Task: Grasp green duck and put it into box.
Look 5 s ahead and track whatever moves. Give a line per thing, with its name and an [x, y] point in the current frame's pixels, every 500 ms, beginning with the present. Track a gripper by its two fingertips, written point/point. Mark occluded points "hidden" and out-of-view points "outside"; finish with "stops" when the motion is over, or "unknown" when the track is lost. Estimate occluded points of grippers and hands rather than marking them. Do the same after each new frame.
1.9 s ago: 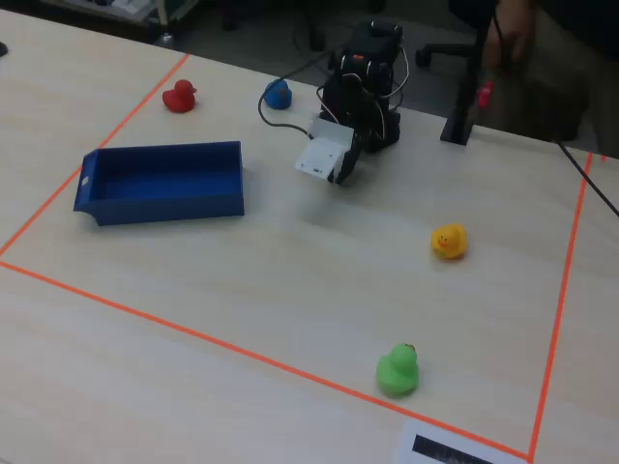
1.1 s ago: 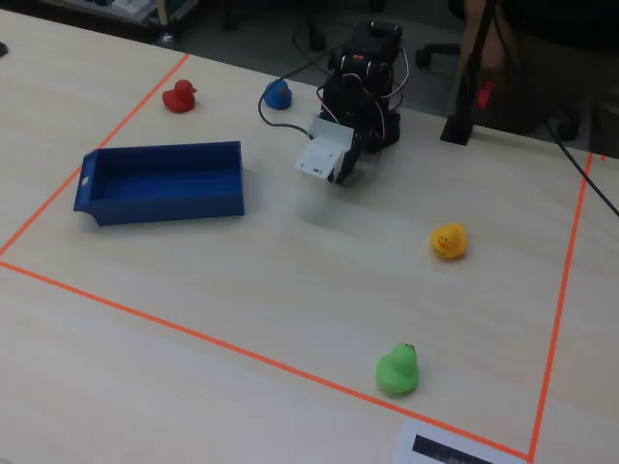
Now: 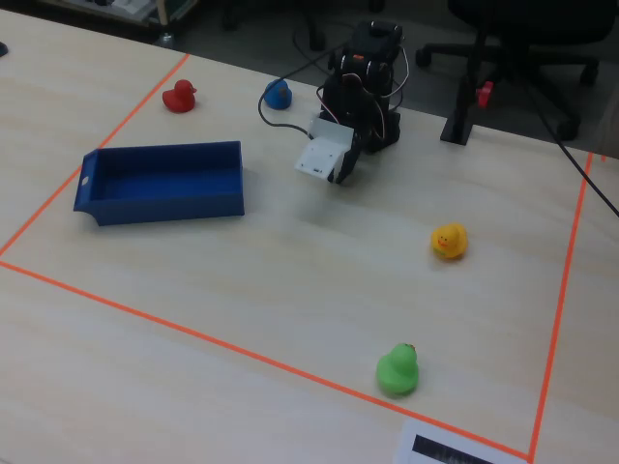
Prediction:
green rubber duck: [398, 370] [398, 370] [398, 370] [398, 370] [398, 370] [398, 370] [398, 370] [398, 370] [398, 370] [395, 371] [381, 358]
gripper: [333, 183]/[333, 183] [333, 183]/[333, 183] [333, 183]/[335, 184] [334, 183]/[334, 183] [327, 215]/[341, 218] [341, 277]/[398, 279] [377, 330]/[442, 327] [377, 359]/[441, 356] [379, 368]/[436, 365] [379, 374]/[425, 373] [382, 371]/[390, 371]

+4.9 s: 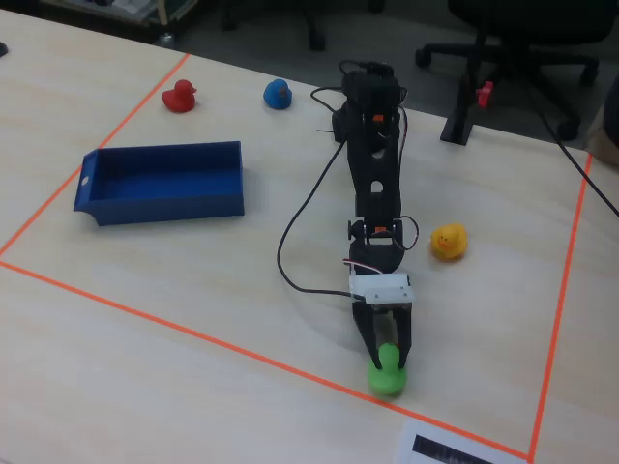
green rubber duck: [387, 372] [359, 303] [245, 186] [200, 161] [156, 135] [149, 151] [151, 176] [171, 187] [167, 190] stops
gripper: [383, 372]/[392, 372] [355, 310]/[363, 310] [240, 187]/[245, 188] [114, 118]/[112, 121] [138, 124]/[136, 127] [143, 161]/[141, 164] [144, 175]/[142, 180] [145, 165]/[140, 180] [182, 135]/[182, 135] [328, 179]/[328, 179] [335, 187]/[335, 187]

